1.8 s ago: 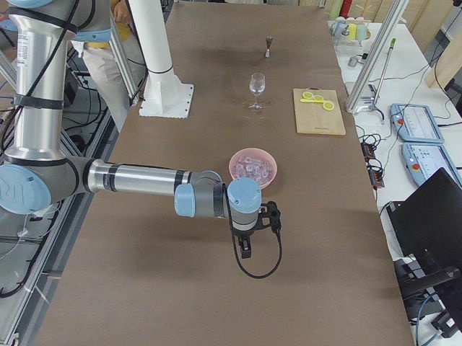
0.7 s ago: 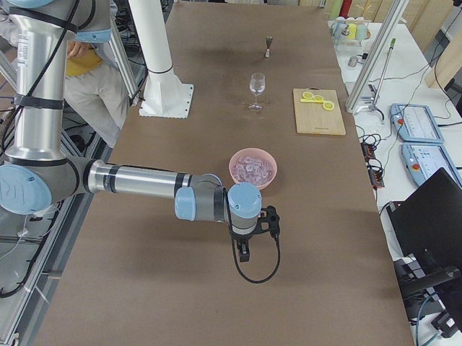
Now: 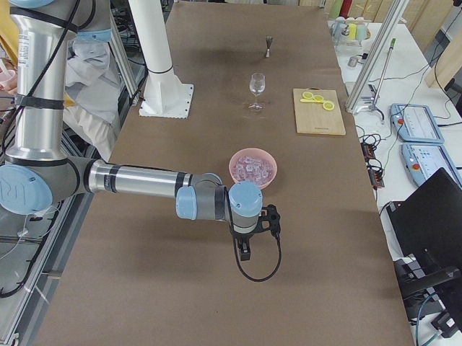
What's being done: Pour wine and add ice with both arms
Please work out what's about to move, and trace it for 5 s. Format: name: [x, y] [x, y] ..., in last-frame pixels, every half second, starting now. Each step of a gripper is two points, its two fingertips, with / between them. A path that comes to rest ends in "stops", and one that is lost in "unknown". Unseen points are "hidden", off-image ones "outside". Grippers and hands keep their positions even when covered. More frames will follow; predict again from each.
robot's left gripper: [268, 0]/[265, 6] [268, 1]/[265, 6] [273, 3]/[269, 9] [279, 19]/[273, 24] [277, 21]/[269, 25] [272, 33]/[263, 37] [269, 38]/[261, 42] [269, 43]/[261, 48] [271, 47]/[263, 53] stops
robot's right gripper: [239, 228]/[243, 254] [240, 228]/[244, 253] [244, 226]/[249, 251] [251, 227]/[259, 252] [251, 226]/[260, 251] [252, 224]/[261, 249] stops

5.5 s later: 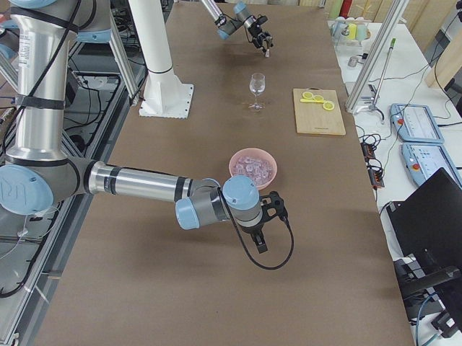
steel jigger: [269, 47] [269, 46] [272, 46] [275, 48] [278, 49] [277, 47] [275, 48] [270, 54] [266, 59] [266, 61] [266, 63]
robot's left gripper: [272, 49]/[265, 54] [273, 50]/[269, 53] [273, 50]/[271, 51] [277, 50]/[275, 51] [282, 56]/[280, 57] [283, 54]/[280, 56] [277, 58]/[274, 60] [273, 65]/[270, 68] [275, 68]/[272, 71] stops
robot's right gripper: [252, 223]/[262, 246] [252, 222]/[262, 246] [253, 221]/[263, 245] [254, 221]/[264, 244] [256, 219]/[266, 243] [256, 219]/[263, 243] [252, 220]/[256, 246] [247, 211]/[247, 238] [239, 210]/[238, 237] [237, 207]/[234, 233] [236, 205]/[234, 232]

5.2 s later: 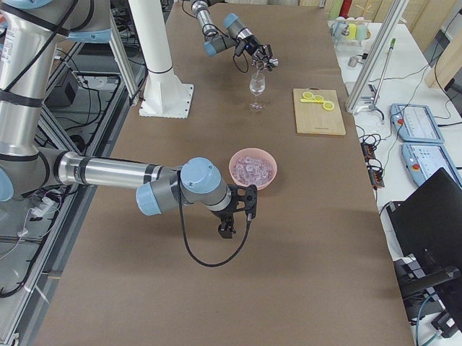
steel jigger: [266, 64] [268, 64] [270, 62] [272, 58] [274, 53] [281, 47] [287, 43] [287, 41] [286, 38] stops
robot's left gripper: [274, 69]/[272, 72] [276, 68]/[274, 71] [278, 67]/[276, 69] [276, 66]/[275, 68] [280, 59]/[278, 63] [287, 51]/[285, 55] [294, 48]/[292, 50] [293, 47]/[293, 49] [289, 44]/[289, 45] [290, 40]/[290, 42] [293, 40]/[293, 42]
robot's right gripper: [236, 205]/[234, 232] [237, 205]/[234, 231] [237, 205]/[234, 231] [237, 205]/[234, 231] [237, 204]/[234, 230] [240, 198]/[238, 224] [249, 179]/[249, 203] [251, 166]/[252, 188] [252, 162]/[254, 183] [256, 159]/[258, 179] [256, 159]/[259, 178]

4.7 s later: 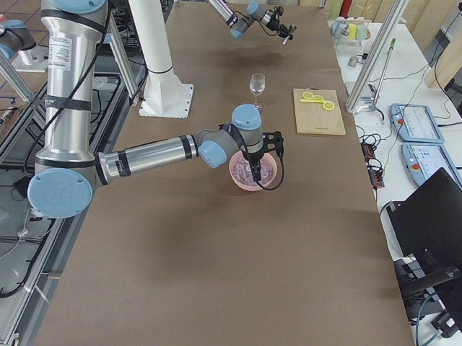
clear ice cube: [250, 173] [250, 173] [250, 173] [250, 173] [250, 173] [250, 173] [250, 173] [250, 173] [251, 171] [253, 145] [255, 119]
robot's left gripper: [292, 40]/[291, 41] [293, 40]/[293, 42] [293, 39]/[293, 43] [295, 35]/[294, 42] [302, 20]/[301, 26] [302, 10]/[302, 15] [296, 3]/[298, 7] [290, 2]/[292, 5] stops
robot's right gripper: [256, 159]/[258, 179] [256, 158]/[259, 178] [256, 157]/[259, 177] [256, 157]/[259, 177] [255, 158]/[258, 178] [252, 157]/[254, 176] [254, 159]/[256, 176] [251, 164]/[253, 175] [248, 165]/[249, 174] [246, 163]/[247, 168] [253, 126]/[254, 131]

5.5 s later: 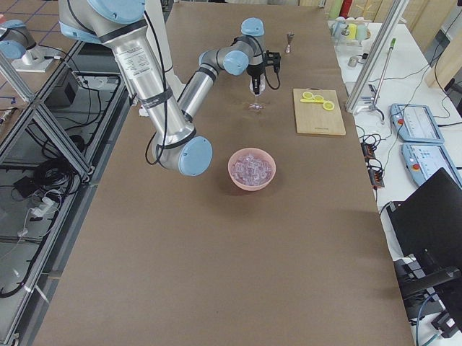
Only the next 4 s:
clear ice cube: [257, 94] [259, 82] [261, 75] [260, 80] [259, 85] [258, 89] stops
robot's left gripper: outside/[285, 1] outside/[278, 1] outside/[277, 1] outside/[277, 0] outside outside outside outside outside
robot's right gripper: [257, 90]/[257, 94] [260, 74]/[260, 78] [261, 70]/[261, 75] [264, 71]/[264, 85] [275, 111]/[280, 127] [285, 171]/[295, 191] [280, 213]/[291, 237] [281, 215]/[291, 240] [285, 213]/[297, 238]

